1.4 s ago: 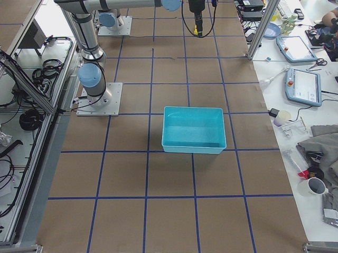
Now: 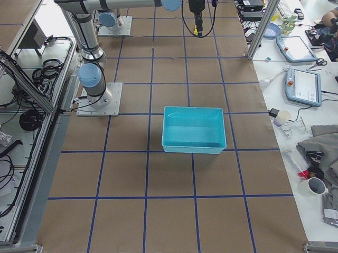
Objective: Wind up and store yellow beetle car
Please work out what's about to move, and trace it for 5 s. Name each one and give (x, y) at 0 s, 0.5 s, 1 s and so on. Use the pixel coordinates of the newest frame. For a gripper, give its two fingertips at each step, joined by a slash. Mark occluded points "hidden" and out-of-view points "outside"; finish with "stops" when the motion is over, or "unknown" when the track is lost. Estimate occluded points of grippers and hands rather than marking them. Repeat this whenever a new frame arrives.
robot's left gripper: outside outside outside outside outside outside outside outside/(182, 2) (200, 13)/(189, 14) (204, 22)/(192, 21) (204, 26)/(193, 26)

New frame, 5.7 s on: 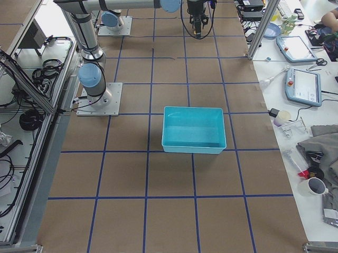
yellow beetle toy car: (196, 31) hidden hidden hidden (195, 28) (195, 27) (194, 25) (194, 26) (194, 29) (194, 33) (195, 59)
robot's left gripper: (203, 29)/(193, 29) (202, 30)/(194, 29) (201, 30)/(194, 29) (200, 30)/(195, 30) (200, 29)/(195, 28) (199, 27)/(194, 27) (198, 23)/(193, 23) (197, 21)/(193, 21) (197, 20)/(192, 20) (199, 18)/(191, 18) (200, 16)/(192, 17)

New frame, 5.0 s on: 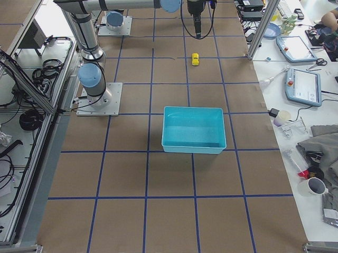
yellow beetle toy car: (195, 60) (196, 75) (196, 90) (197, 105) stops
robot's left gripper: (200, 16)/(192, 17) (198, 12)/(190, 13) (191, 5)/(183, 7) outside outside outside stops
robot's right gripper: (198, 28)/(199, 38) (198, 28)/(199, 38) (198, 28)/(199, 38) (198, 28)/(199, 38) (198, 32)/(201, 42) (194, 46)/(201, 55) (188, 67)/(199, 76) (187, 84)/(200, 91) (188, 97)/(202, 99) (189, 101)/(204, 102) (191, 104)/(205, 105)

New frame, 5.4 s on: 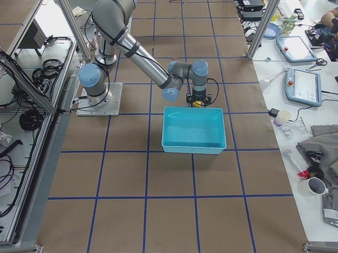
yellow beetle toy car: (197, 106) (199, 105) (200, 103) (203, 95) (204, 98) (200, 111) (196, 121) (192, 127) (188, 132) stops
robot's right gripper: (192, 106)/(205, 107) (195, 107)/(202, 107) (197, 101)/(204, 102) (200, 92)/(207, 92) (202, 94)/(210, 94) (199, 108)/(207, 109) (191, 121)/(199, 122) (186, 128)/(194, 128) (184, 129)/(192, 130) (182, 129)/(193, 130) (183, 124)/(199, 126)

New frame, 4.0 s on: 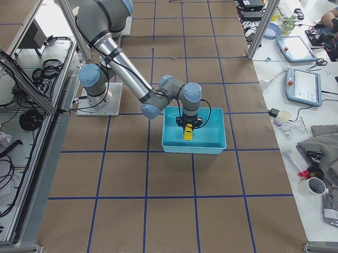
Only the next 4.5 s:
robot's right gripper: (184, 129)/(192, 130) (182, 128)/(194, 130) (183, 123)/(199, 126) (185, 108)/(202, 111) (181, 89)/(199, 93) (177, 74)/(194, 79) (179, 60)/(195, 66) (182, 43)/(196, 50) (183, 35)/(193, 43) (186, 30)/(190, 40)

